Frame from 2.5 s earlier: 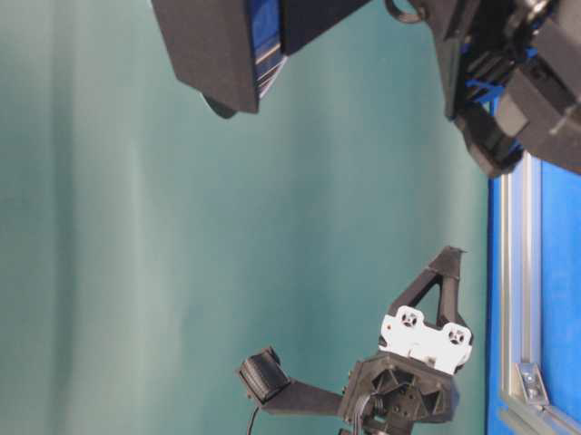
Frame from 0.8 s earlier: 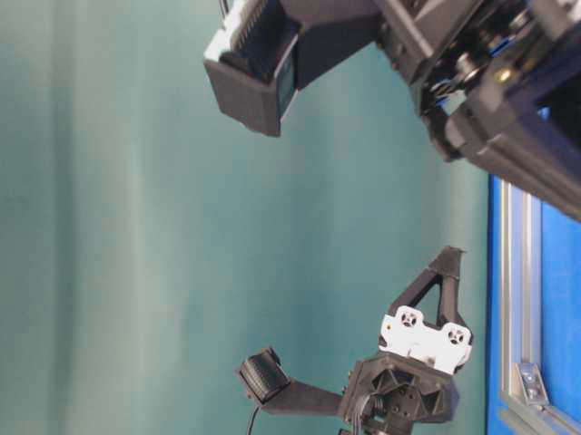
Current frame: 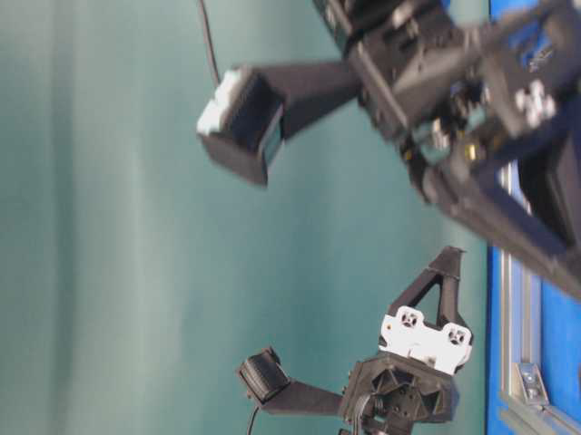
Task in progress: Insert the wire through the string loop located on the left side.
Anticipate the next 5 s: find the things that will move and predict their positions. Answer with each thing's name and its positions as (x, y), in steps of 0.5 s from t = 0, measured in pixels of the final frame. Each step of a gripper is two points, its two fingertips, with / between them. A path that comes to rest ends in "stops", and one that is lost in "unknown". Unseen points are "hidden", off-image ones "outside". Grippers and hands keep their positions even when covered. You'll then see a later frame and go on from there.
left gripper: (460, 250)/(453, 247) (458, 252)/(450, 249) (458, 252)/(450, 249) (458, 252)/(450, 249) (458, 252)/(450, 249) (458, 252)/(450, 249) (458, 252)/(450, 249) (458, 252)/(450, 249) (458, 252)/(450, 249) (460, 294)/(452, 292) (455, 426)/(448, 424)

